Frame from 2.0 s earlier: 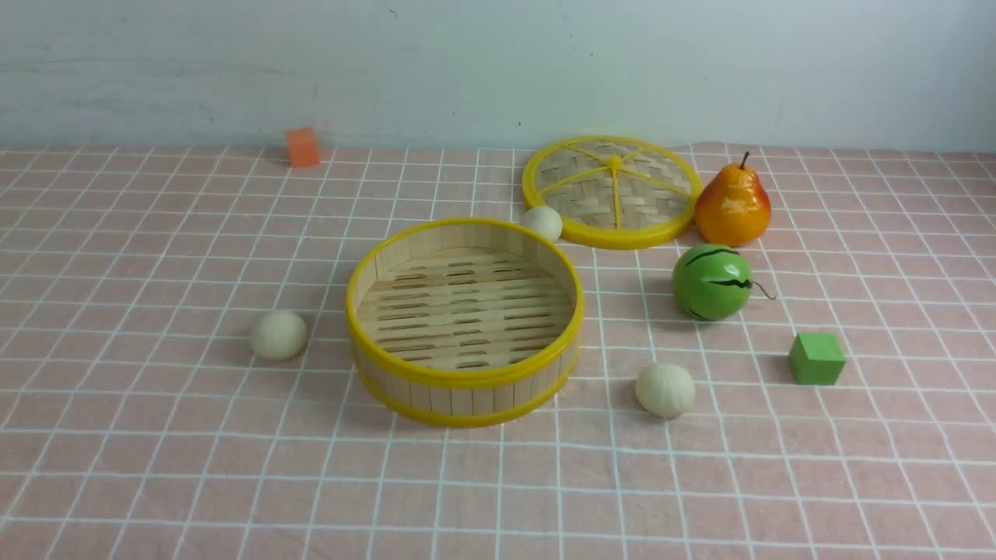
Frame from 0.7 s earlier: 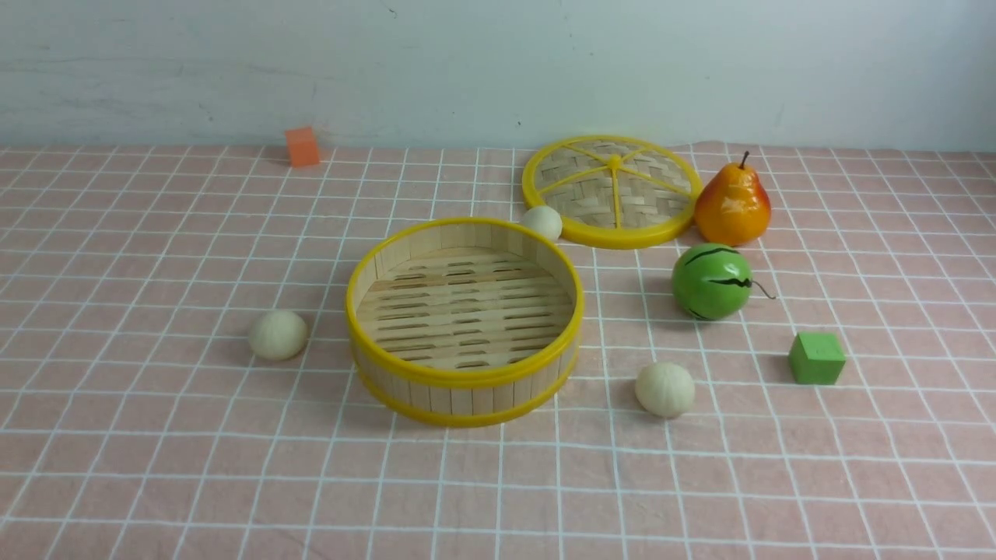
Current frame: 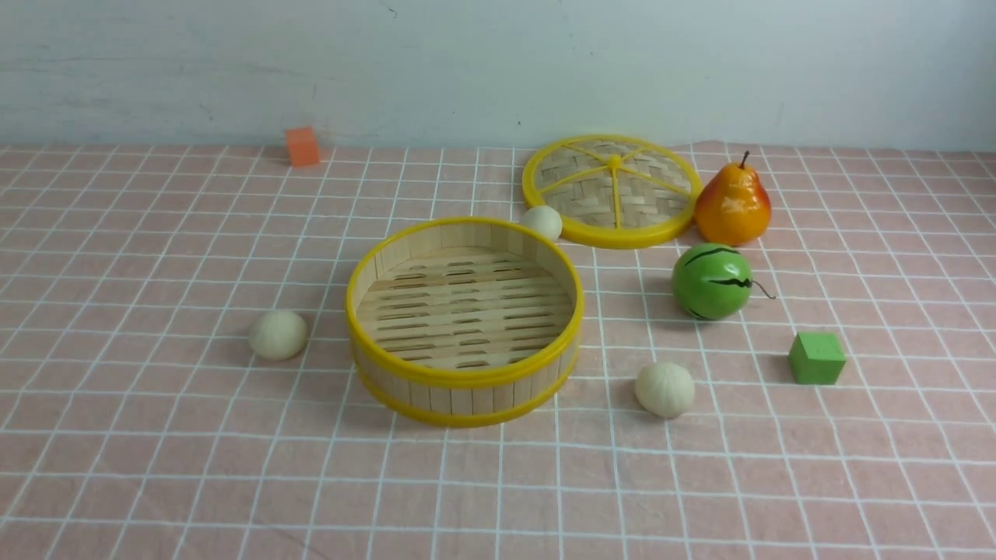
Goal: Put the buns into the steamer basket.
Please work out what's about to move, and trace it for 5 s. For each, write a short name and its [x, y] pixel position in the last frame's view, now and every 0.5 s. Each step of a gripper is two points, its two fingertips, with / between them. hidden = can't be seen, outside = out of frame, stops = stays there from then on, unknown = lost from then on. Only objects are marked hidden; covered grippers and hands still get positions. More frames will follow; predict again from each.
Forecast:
white bun: [279, 334] [279, 334] [279, 334] [279, 334] [275, 302] [400, 271] [420, 303] [408, 302] stops
white bun: [665, 389] [665, 389] [665, 389] [665, 389] [665, 389] [665, 389] [665, 389] [665, 389] [607, 279] [550, 279] [493, 308]
robot's left gripper: outside outside [185, 244]/[185, 244] [265, 287]/[323, 282] [291, 302]/[297, 302] [413, 242]/[418, 240] [403, 228]/[472, 232] [225, 84]/[275, 84] [34, 404]/[76, 402] [78, 439]/[116, 437] [86, 443]/[123, 441]
robot's right gripper: outside outside outside [901, 501]/[903, 500] [887, 494]/[891, 493] [872, 473]/[877, 471] [794, 420]/[827, 409] [631, 395]/[684, 375] [620, 272]/[624, 271] [459, 323]/[464, 319] [441, 257]/[494, 226]

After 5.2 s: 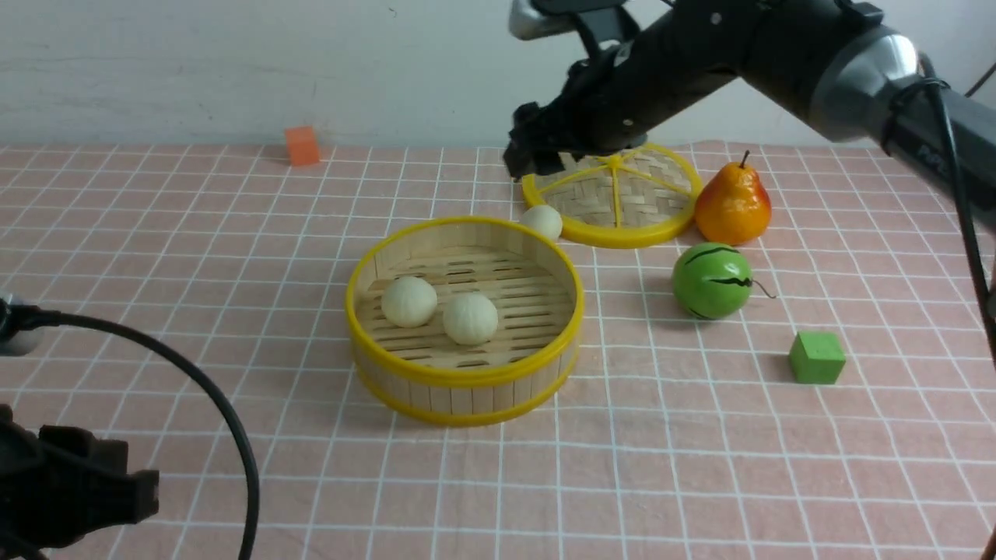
white bun: [542, 226] [542, 226] [528, 215] [494, 189] [472, 223] [463, 282] stops
robot's left gripper: [109, 440]/[145, 439] [125, 445]/[160, 445] [130, 437]/[164, 438] [126, 435]/[161, 435] [59, 403]/[97, 402] [59, 405]/[98, 404] outside/[17, 366] outside outside stops
robot's right gripper: [511, 168]/[569, 153] [555, 195]/[600, 203] [531, 224]/[545, 225] [548, 114]/[550, 114] [453, 268]/[457, 266] [428, 265]/[469, 255] [506, 113]/[532, 101] outside outside outside outside

